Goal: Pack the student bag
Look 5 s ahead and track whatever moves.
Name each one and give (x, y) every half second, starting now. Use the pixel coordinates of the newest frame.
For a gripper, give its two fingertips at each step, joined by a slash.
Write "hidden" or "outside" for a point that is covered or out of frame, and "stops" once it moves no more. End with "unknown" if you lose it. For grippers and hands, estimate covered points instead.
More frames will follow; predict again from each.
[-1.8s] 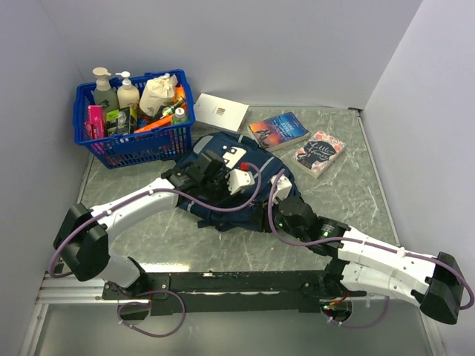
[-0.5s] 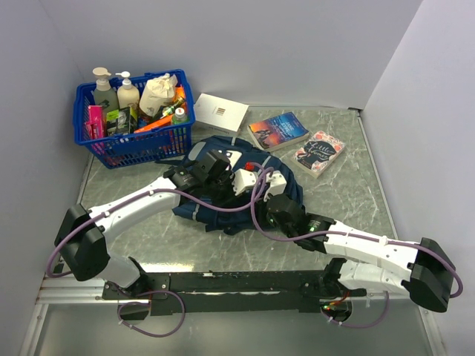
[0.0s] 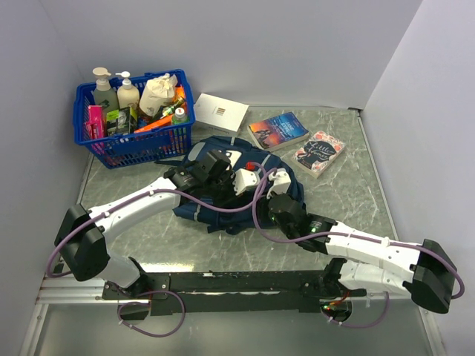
navy blue backpack: (237, 185) (236, 188) (235, 191) (230, 193) (222, 198) (221, 202) (220, 205) (218, 207) (216, 207) stops
robot's left gripper: (236, 202)/(236, 202) (239, 205)/(239, 205) (236, 211)/(236, 211) (221, 211)/(221, 211) (195, 214)/(195, 235) (228, 199)/(236, 222) (237, 207)/(247, 226) (243, 215)/(248, 227) (243, 219)/(243, 219) (239, 223)/(239, 223) (225, 234)/(225, 234)
robot's right gripper: (254, 202)/(259, 200) (263, 204)/(263, 204) (273, 210)/(273, 210) (271, 210)/(271, 210) (267, 215)/(267, 215) (263, 224)/(263, 224) (259, 229)/(259, 229) (256, 233)/(256, 233) (257, 234)/(257, 234) (262, 227)/(262, 227) (269, 220)/(269, 220)

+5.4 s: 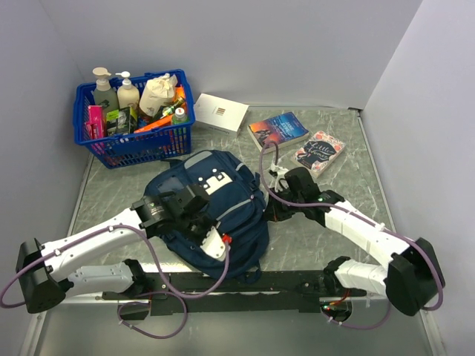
navy blue backpack: (210, 212) (209, 213) (219, 216) (215, 219) (214, 219) (214, 219) (214, 220) (215, 220) (216, 215) (215, 205) (211, 202)
robot's left gripper: (215, 237)/(215, 237) (211, 238)/(211, 238) (214, 239)/(212, 241) (237, 217)/(232, 245) (242, 221)/(242, 242) (242, 236)/(242, 236) (238, 238)/(238, 238) (233, 241)/(233, 241) (225, 245)/(225, 245) (220, 224)/(220, 224) (217, 195)/(217, 195)
robot's right gripper: (265, 216)/(265, 216) (261, 214)/(261, 214) (263, 235)/(263, 235) (256, 241)/(256, 241) (253, 242)/(253, 242) (254, 242)/(254, 242) (256, 240)/(256, 240) (258, 233)/(258, 233) (259, 216)/(259, 216) (263, 200)/(272, 197) (266, 213)/(274, 211)

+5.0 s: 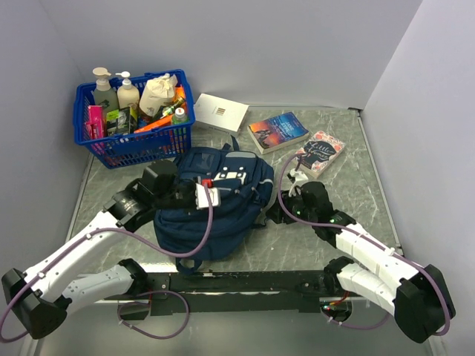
navy blue backpack: (211, 202) (210, 201) (209, 199) (210, 199) (215, 200) (223, 198) (233, 195) (240, 192) (239, 190) (229, 189) (236, 181)
robot's left gripper: (217, 197)/(217, 197) (216, 190)/(216, 190) (215, 184)/(215, 184) (215, 182)/(215, 182) (218, 183)/(218, 183) (235, 192)/(235, 192) (261, 181)/(261, 181) (281, 171)/(281, 171) (272, 163)/(272, 163) (263, 164)/(263, 164) (275, 151)/(275, 151)
robot's right gripper: (266, 213)/(274, 211) (258, 209)/(267, 205) (253, 208)/(262, 203) (257, 203)/(259, 202) (263, 215)/(265, 214) (261, 228)/(262, 227) (256, 235)/(256, 235) (240, 233)/(240, 233) (252, 230)/(252, 230) (257, 225)/(257, 225) (244, 226)/(244, 226)

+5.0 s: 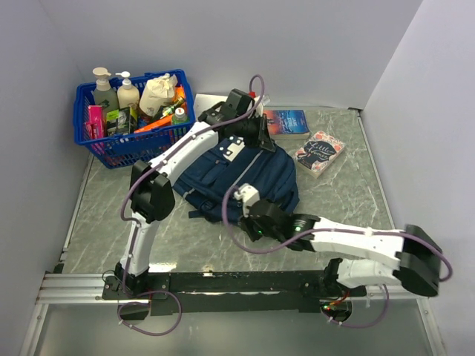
navy blue backpack: (236, 181) (230, 184) (210, 200) (202, 206) stops
white book: (220, 111) (220, 111) (220, 111) (220, 111) (220, 111) (220, 111) (218, 112) (217, 112) (219, 113) (226, 104) (254, 116)
robot's left gripper: (275, 150)/(275, 150) (257, 152)/(257, 152) (223, 180)/(223, 180) (211, 191)/(211, 191) (207, 185)/(207, 185) (207, 183)/(207, 183) (206, 180)/(206, 180) (204, 178)/(204, 178) (202, 176)/(202, 176) (203, 176)/(203, 176) (205, 172)/(205, 172)
robot's right gripper: (242, 226)/(242, 226) (214, 223)/(224, 211) (253, 148)/(273, 142) (235, 123)/(247, 125) (246, 104)/(254, 109) (239, 113)/(244, 119) (234, 115)/(238, 119) (232, 125)/(235, 129) (235, 127)/(235, 127) (245, 117)/(245, 117) (281, 129)/(281, 129)

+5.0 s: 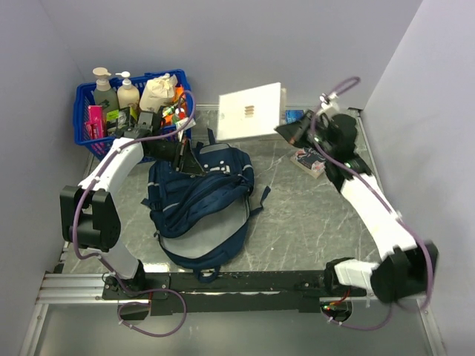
navy blue backpack: (202, 206) (214, 196) (221, 190) (224, 187) (226, 180) (230, 174) (233, 177) (234, 179) (234, 179) stops
white book: (251, 112) (282, 152) (285, 181) (269, 186) (262, 180) (249, 186) (248, 188) (248, 189) (248, 189) (248, 189) (253, 189)
robot's left gripper: (205, 173)/(205, 173) (220, 163)/(220, 163) (232, 147)/(232, 147) (245, 147)/(245, 147) (247, 138)/(247, 138) (250, 139)/(250, 139) (245, 151)/(245, 151) (235, 183)/(239, 192) (245, 177)/(252, 196) (248, 169)/(259, 191) (253, 180)/(253, 180)
robot's right gripper: (277, 127)/(277, 127) (316, 168)/(316, 168) (310, 191)/(310, 191) (292, 195)/(292, 195) (285, 187)/(285, 187) (254, 202)/(254, 202) (270, 197)/(274, 198) (276, 192)/(282, 195) (283, 189)/(290, 192) (285, 194)/(292, 198) (287, 195)/(292, 198)

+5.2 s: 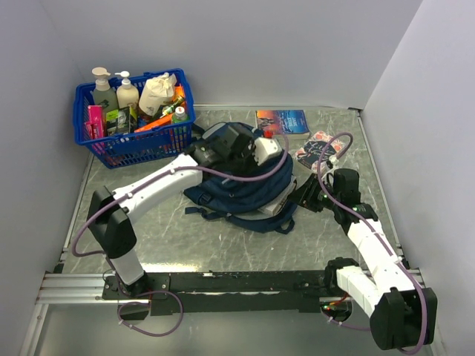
navy blue backpack: (238, 177) (234, 183) (223, 194) (218, 194) (213, 194) (209, 202) (213, 214) (212, 216) (209, 214) (206, 210) (205, 208)
white book: (255, 188) (249, 199) (238, 209) (235, 207) (231, 210) (225, 219) (234, 231) (228, 236) (219, 233) (215, 227) (213, 224)
robot's left gripper: (252, 172)/(252, 172) (245, 173)/(245, 173) (246, 171)/(246, 171) (223, 178)/(223, 178) (218, 168)/(218, 168) (228, 175)/(228, 175) (220, 184)/(220, 184) (207, 202)/(207, 202) (205, 209)/(205, 209) (197, 199)/(197, 199) (199, 196)/(199, 196)
robot's right gripper: (288, 196)/(294, 199) (284, 191)/(288, 194) (263, 207)/(267, 209) (272, 191)/(278, 194) (264, 194)/(270, 196) (245, 202)/(246, 202) (251, 202)/(251, 202) (253, 202)/(260, 201) (275, 134)/(287, 145) (280, 124)/(287, 139) (283, 115)/(287, 129)

